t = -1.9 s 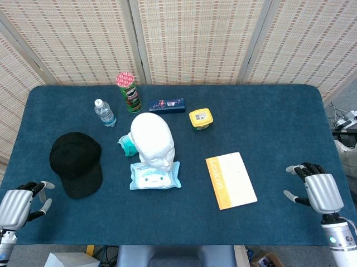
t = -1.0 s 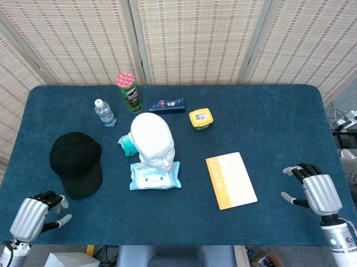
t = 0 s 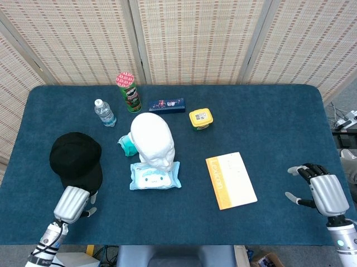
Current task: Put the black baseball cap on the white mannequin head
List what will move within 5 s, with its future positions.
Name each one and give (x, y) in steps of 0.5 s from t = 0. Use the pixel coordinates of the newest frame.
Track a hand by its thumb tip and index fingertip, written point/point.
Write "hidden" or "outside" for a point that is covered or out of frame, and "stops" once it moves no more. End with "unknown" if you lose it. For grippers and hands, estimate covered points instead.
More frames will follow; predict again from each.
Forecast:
black baseball cap: (76, 164) (76, 164) (76, 164) (76, 164) (76, 164) (76, 162) (74, 158) (73, 152) (72, 148) (71, 144) (70, 143)
left robot hand: (96, 209)/(93, 202) (94, 203)/(90, 196) (90, 199)/(88, 192) (90, 197)/(87, 191) (88, 197)/(85, 190) (86, 194)/(83, 187) (84, 189)/(80, 180) (81, 181)/(78, 168) (79, 174)/(77, 163) (76, 171)/(74, 162) (74, 169)/(71, 163)

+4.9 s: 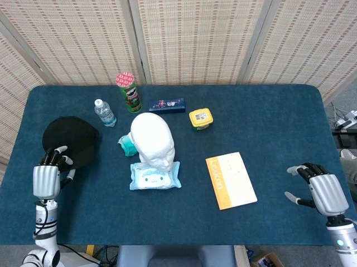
black baseball cap: (71, 143) (67, 143) (68, 140) (79, 131) (102, 121) (135, 121) (152, 130) (154, 138) (154, 145) stops
left robot hand: (74, 170)/(72, 163) (72, 167)/(70, 163) (69, 163)/(66, 159) (72, 157)/(69, 152) (95, 153)/(92, 147) (132, 158)/(134, 150) (154, 165)/(157, 159) (154, 172)/(157, 168) (147, 175)/(154, 165) (133, 175)/(139, 157) (104, 184)/(107, 167)

